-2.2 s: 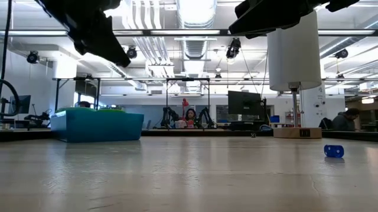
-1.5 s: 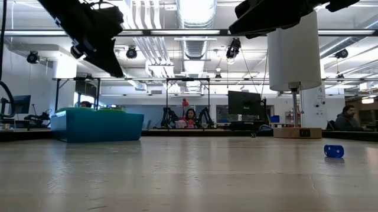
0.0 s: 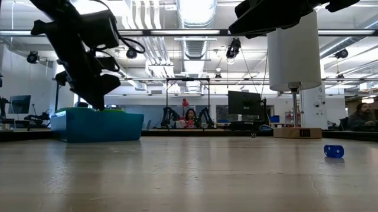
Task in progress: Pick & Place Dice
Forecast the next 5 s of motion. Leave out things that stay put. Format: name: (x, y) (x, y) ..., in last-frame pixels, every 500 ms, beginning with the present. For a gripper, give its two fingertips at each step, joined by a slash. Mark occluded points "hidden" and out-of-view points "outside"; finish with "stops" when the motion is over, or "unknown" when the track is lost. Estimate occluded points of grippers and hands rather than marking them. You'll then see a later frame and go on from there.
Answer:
blue die: (334, 151) (334, 151) (334, 151) (334, 151) (334, 151) (334, 151) (334, 151) (334, 151) (328, 151) (318, 151) (309, 151)
robot's left gripper: (99, 108)/(104, 110) (97, 108)/(104, 110) (110, 87)/(117, 85) (122, 71)/(125, 67) (122, 71)/(125, 67) (124, 68)/(126, 63) stops
robot's right gripper: (233, 32)/(233, 32) (233, 32)/(233, 32) (259, 43)/(259, 43) (332, 78)/(332, 78) (367, 123)/(367, 123) (368, 162)/(368, 162) (357, 159)/(357, 159) (349, 158)/(349, 158) (311, 148)/(311, 148) (293, 137)/(293, 137) (333, 137)/(333, 137)

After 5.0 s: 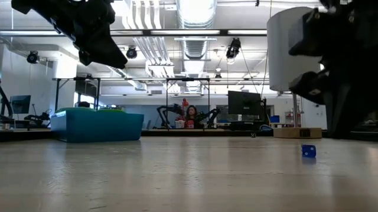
blue die: (309, 151) (301, 150) (265, 148) (257, 146) (249, 145) (242, 144) (242, 144) (234, 144) (228, 144) stops
robot's right gripper: (333, 137)/(333, 137) (313, 152)/(313, 152) (272, 149)/(272, 149) (250, 143)/(250, 143) (248, 133)/(248, 133) (248, 136)/(248, 136) (247, 138)/(247, 138) (242, 148)/(242, 148) (223, 141)/(223, 141) (192, 145)/(192, 145) (196, 111)/(196, 111)

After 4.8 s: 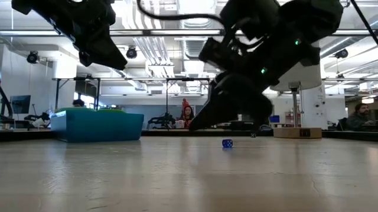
blue die: (227, 144) (227, 144) (227, 144) (227, 144) (227, 144) (227, 144) (226, 144) (220, 144) (216, 144) stops
robot's left gripper: (125, 68)/(127, 63) (127, 69)/(129, 65) (129, 67)/(131, 62) (150, 70)/(149, 65) (176, 79)/(177, 76) (187, 74)/(188, 70) (185, 77)/(186, 74) (184, 78)/(185, 75) (184, 80)/(185, 77) (205, 102)/(208, 101) (220, 133)/(224, 135)
robot's right gripper: (190, 129)/(190, 129) (207, 73)/(207, 73) (224, 29)/(224, 29) (243, 30)/(243, 30) (262, 88)/(262, 88) (247, 127)/(247, 127) (231, 144)/(231, 144) (212, 139)/(212, 139) (227, 113)/(227, 113) (247, 64)/(247, 64) (249, 62)/(249, 62)

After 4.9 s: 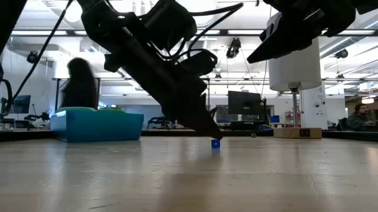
blue die: (216, 144) (216, 144) (216, 144) (217, 144) (207, 124) (167, 81) (122, 83) (110, 100) (107, 103) (104, 106) hidden
robot's left gripper: (219, 133)/(223, 135) (217, 136)/(221, 139) (217, 143)/(221, 146) (217, 145)/(218, 146) (214, 125)/(215, 125) (168, 78)/(169, 78) (120, 89)/(122, 88) (110, 101)/(113, 101) (107, 105)/(112, 105) (101, 109)/(106, 108) (101, 111)/(106, 111)

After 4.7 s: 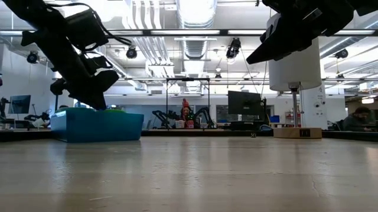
black die: (253, 135) (253, 135) (253, 135) (253, 135) (253, 135) (253, 135) (253, 135) (253, 135) (250, 135) (247, 135) (242, 135)
robot's left gripper: (101, 109)/(106, 109) (102, 112)/(106, 112) (101, 112)/(107, 111) (100, 106)/(107, 106) (109, 97)/(116, 95) (119, 83)/(125, 80) (121, 81)/(128, 77) stops
robot's right gripper: (249, 62)/(249, 62) (248, 62)/(248, 62) (248, 62)/(248, 62) (248, 62)/(248, 62) (243, 71)/(243, 71) (248, 102)/(248, 102) (250, 123)/(250, 123) (249, 126)/(249, 126) (254, 132)/(254, 132) (248, 132)/(248, 132) (235, 130)/(235, 130)

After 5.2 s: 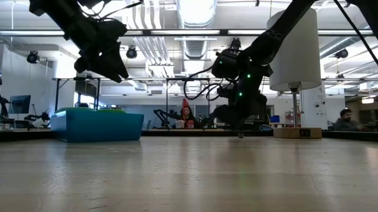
black die: (241, 135) (241, 135) (240, 135) (237, 136) (230, 136) (220, 136) stops
robot's right gripper: (234, 127)/(234, 127) (243, 129)/(243, 129) (244, 133)/(244, 133) (238, 134)/(238, 134) (231, 133)/(231, 133) (222, 133)/(222, 133) (215, 128)/(215, 128) (219, 121)/(219, 121) (219, 130)/(219, 130) (216, 132)/(216, 132) (216, 133)/(216, 133)

